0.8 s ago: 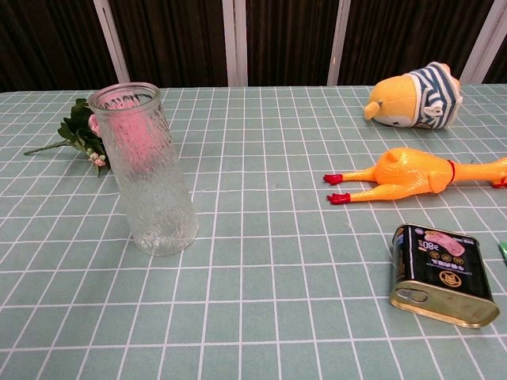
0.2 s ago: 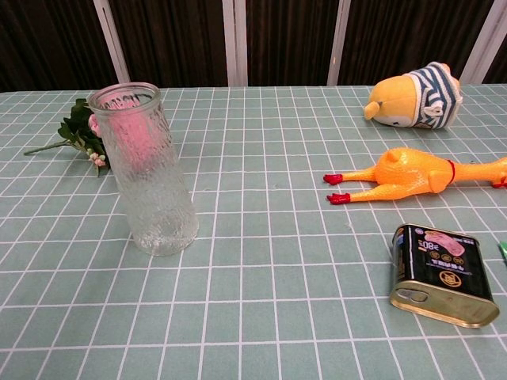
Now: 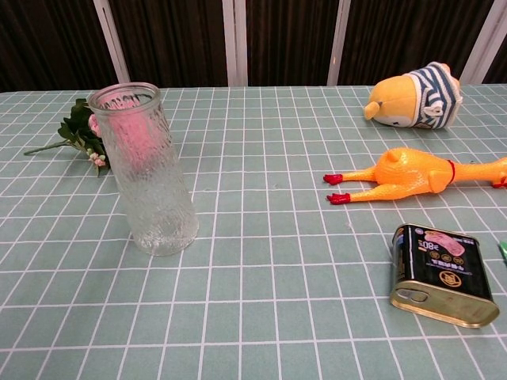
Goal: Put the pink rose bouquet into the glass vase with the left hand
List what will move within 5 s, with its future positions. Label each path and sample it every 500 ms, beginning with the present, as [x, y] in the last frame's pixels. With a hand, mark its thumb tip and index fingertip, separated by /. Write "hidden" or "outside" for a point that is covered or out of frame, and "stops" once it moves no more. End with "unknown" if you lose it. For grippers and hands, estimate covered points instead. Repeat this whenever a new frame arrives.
pink rose bouquet: [107, 136] [107, 136] [107, 136] [107, 136] [107, 136] [106, 138] [105, 134] [88, 87] [47, 24] [22, 4] [95, 8]
left robot hand: outside outside outside outside [78, 158]/[108, 102] [104, 164]/[128, 128] [107, 154]/[125, 135] [86, 106]/[101, 81] outside outside outside

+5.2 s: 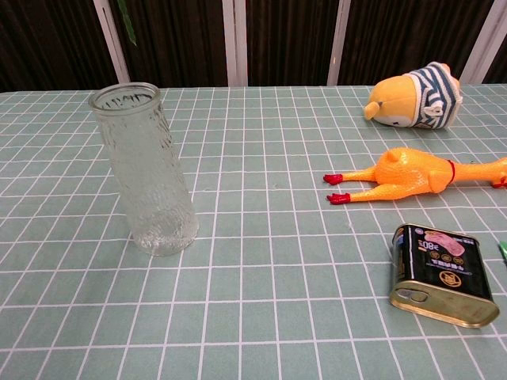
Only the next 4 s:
pink rose bouquet: [124, 9] [127, 23] [117, 26] [106, 23] [117, 44] [122, 55] stops

